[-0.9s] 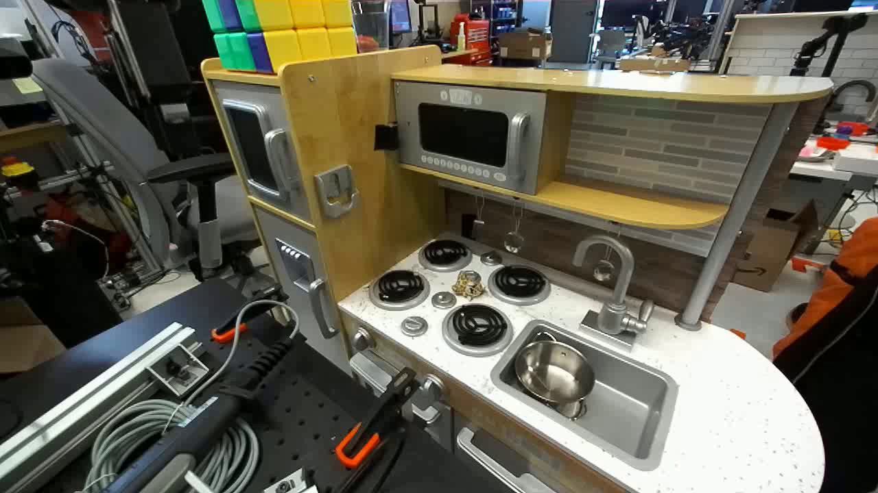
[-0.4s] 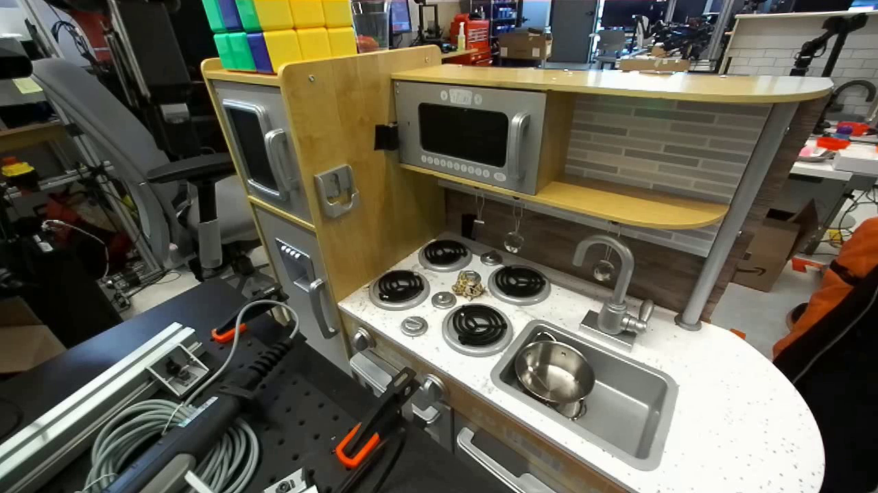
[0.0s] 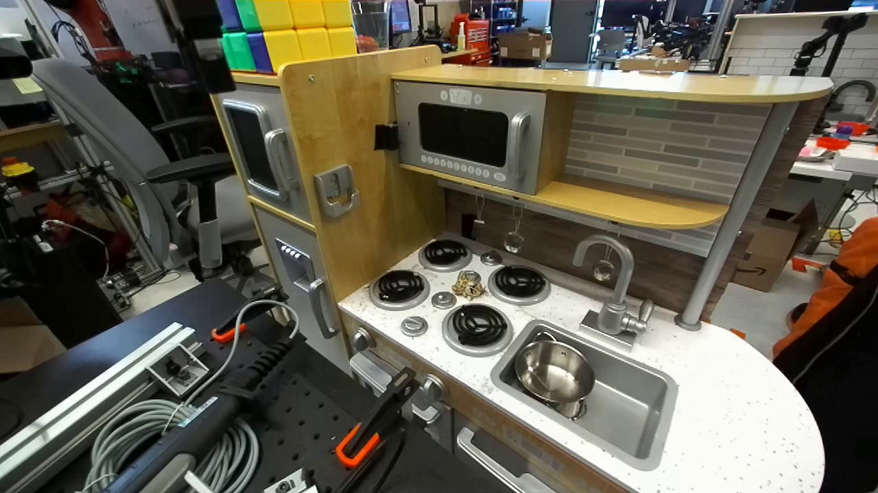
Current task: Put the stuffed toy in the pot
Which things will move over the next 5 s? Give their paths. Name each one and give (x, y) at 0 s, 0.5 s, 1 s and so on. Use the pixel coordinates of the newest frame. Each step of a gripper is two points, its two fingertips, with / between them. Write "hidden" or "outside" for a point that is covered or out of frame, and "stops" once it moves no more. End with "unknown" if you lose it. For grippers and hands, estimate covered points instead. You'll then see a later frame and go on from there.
gripper: (220, 93)/(209, 92) (359, 83)/(352, 68) (392, 115)/(392, 97) (404, 138)/(406, 119) (447, 214)/(438, 191) (471, 233)/(462, 210) (482, 254)/(475, 232) (488, 274)/(480, 255) (487, 292)/(473, 273) (493, 290)/(472, 266) (470, 294)/(450, 268)

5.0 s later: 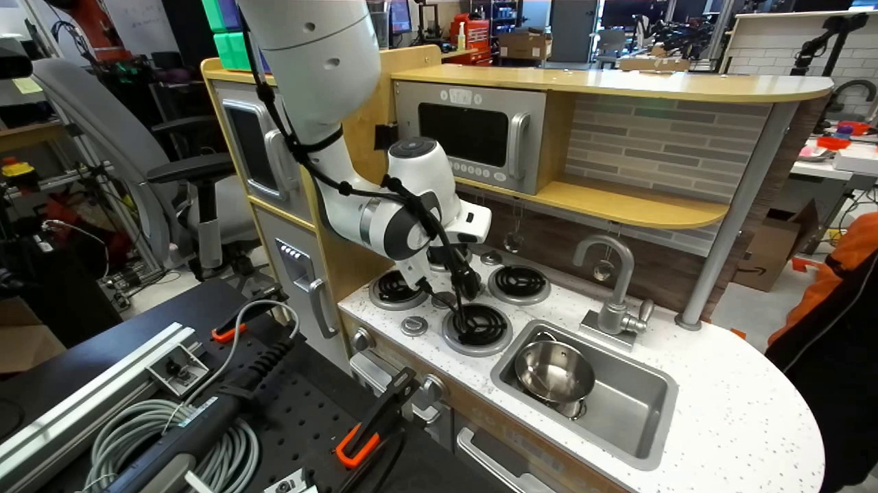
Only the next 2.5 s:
small leopard-print stuffed toy: (468, 285) (468, 286) (477, 284) (500, 279) (524, 299) (535, 325)
gripper: (470, 294)/(450, 268) (473, 294)/(456, 271) (472, 290)/(466, 280) (484, 274)/(481, 268) (535, 308)/(534, 301) (531, 330)/(532, 323)

